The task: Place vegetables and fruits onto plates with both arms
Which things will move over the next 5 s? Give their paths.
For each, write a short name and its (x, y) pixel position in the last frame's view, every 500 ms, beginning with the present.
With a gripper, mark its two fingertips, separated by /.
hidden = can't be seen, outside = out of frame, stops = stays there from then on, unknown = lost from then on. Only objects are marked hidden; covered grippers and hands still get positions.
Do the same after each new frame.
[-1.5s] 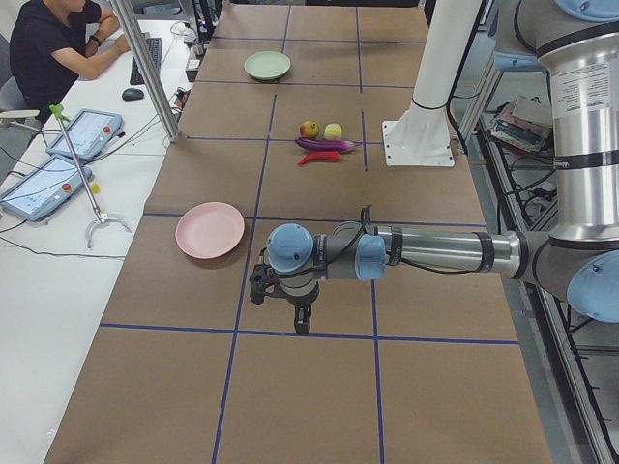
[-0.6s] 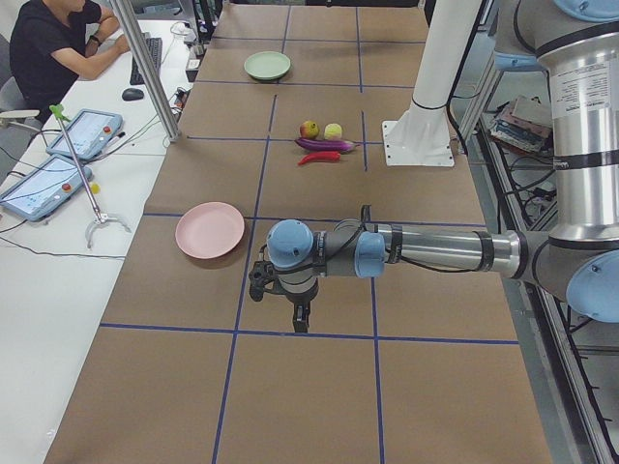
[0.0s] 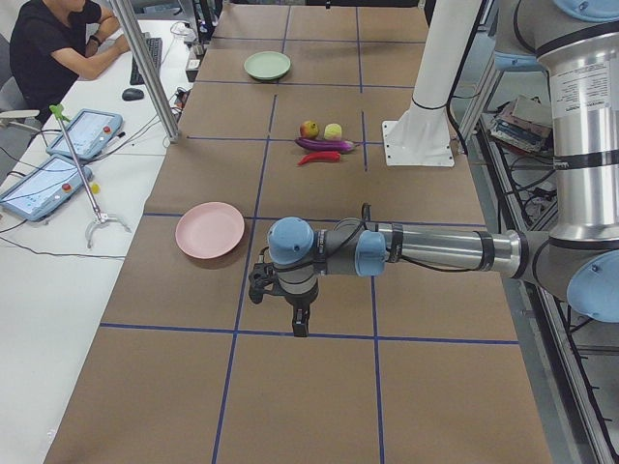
yellow-green peach: (333, 132) (333, 132) (333, 132) (333, 132) (333, 133) (333, 134) (334, 132) (334, 123) (330, 111) (310, 84) (291, 62)
robot's left gripper: (304, 331)/(307, 297) (305, 325)/(309, 292) (305, 316)/(310, 284) (304, 314)/(310, 282) (304, 309)/(310, 278) (305, 303)/(312, 272) (305, 302)/(312, 270) (305, 301)/(311, 269) (300, 294)/(309, 264) (294, 251)/(303, 224) (304, 190)/(310, 169)
robot's right gripper: (329, 12)/(326, 5) (329, 16)/(325, 10) (317, 38)/(316, 32) (312, 78)/(315, 72) (324, 118)/(329, 108) (328, 135)/(332, 123) (328, 141)/(332, 129) (327, 136)/(330, 128) (328, 116)/(331, 108) (312, 89)/(313, 82) (285, 63)/(284, 55)

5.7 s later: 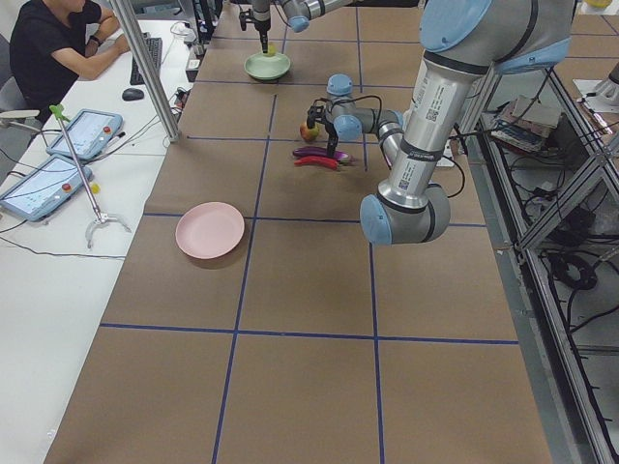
purple eggplant: (322, 154) (322, 154) (322, 154) (322, 154) (322, 154) (317, 150) (296, 134) (262, 151) (226, 172) (202, 191) (198, 204)
robot's left gripper: (330, 158)/(334, 140) (345, 161)/(349, 145) (354, 163)/(359, 149) (349, 164)/(354, 150) (348, 165)/(351, 153) (344, 163)/(347, 154) (322, 144)/(323, 138) (280, 146)/(281, 139) (244, 178)/(244, 172) (235, 195)/(234, 189) (230, 212)/(230, 206)
robot's right gripper: (267, 55)/(266, 47) (264, 60)/(263, 51) (263, 63)/(261, 51) (267, 66)/(265, 56) (269, 67)/(267, 57) (273, 70)/(271, 60) (280, 71)/(279, 61) (301, 96)/(304, 87) (304, 118)/(314, 109) (304, 129)/(316, 120) (309, 138)/(321, 128)

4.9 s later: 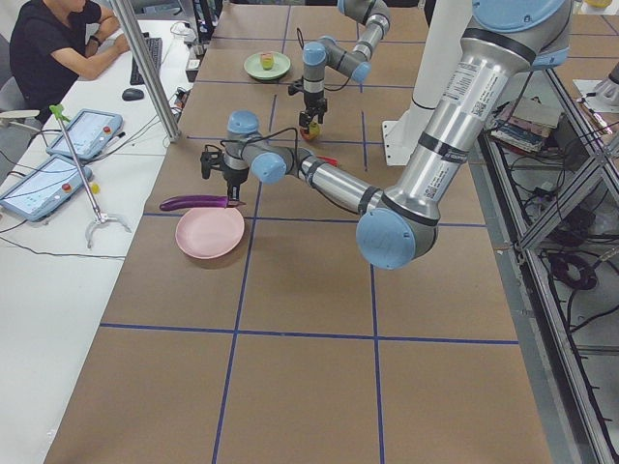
red-yellow pomegranate: (309, 130) (300, 113) (290, 96) (279, 79) (267, 62) (259, 59) (255, 66) stops
purple eggplant: (198, 201) (197, 211) (197, 222) (196, 227) stops
red chili pepper: (318, 161) (318, 161) (318, 161) (318, 161) (318, 161) (318, 161) (312, 162) (279, 168) (247, 174) (227, 206) (208, 240)
robot's left gripper: (231, 208)/(231, 201) (227, 224)/(227, 218) (231, 219)/(231, 201) (279, 177)/(276, 157) (301, 166)/(299, 147) (323, 166)/(320, 148) (330, 167)/(329, 154) (319, 154)/(318, 148) (263, 172)/(263, 166) (227, 225)/(228, 219) (220, 244)/(224, 231)
robot's right gripper: (307, 136)/(320, 127) (310, 138)/(320, 130) (299, 116)/(307, 107) (279, 80)/(283, 70) (270, 64)/(273, 52) (265, 67)/(268, 53) (264, 65)/(268, 52) (272, 58)/(276, 46) (284, 48)/(288, 38) (291, 44)/(295, 35) (295, 43)/(299, 35)

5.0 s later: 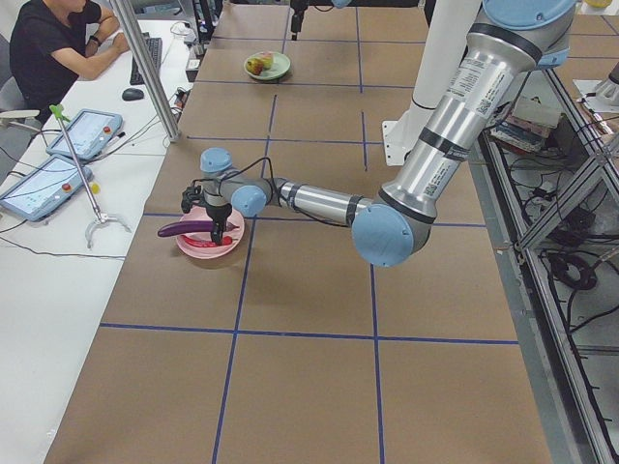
robot's left gripper: (220, 244)/(224, 231) (232, 247)/(239, 222) (253, 252)/(262, 225) (252, 277)/(265, 248) (279, 302)/(287, 269) (294, 316)/(299, 282) (293, 315)/(298, 281) (296, 318)/(300, 284) (294, 311)/(298, 277) (291, 304)/(298, 270) (292, 303)/(298, 270)
robot's right gripper: (295, 43)/(299, 35) (299, 28)/(302, 21) (302, 17)/(303, 9) (306, 11)/(306, 4) (310, 11)/(310, 4) (315, 11)/(315, 4) (317, 13)/(317, 5) (318, 10)/(317, 2) stops

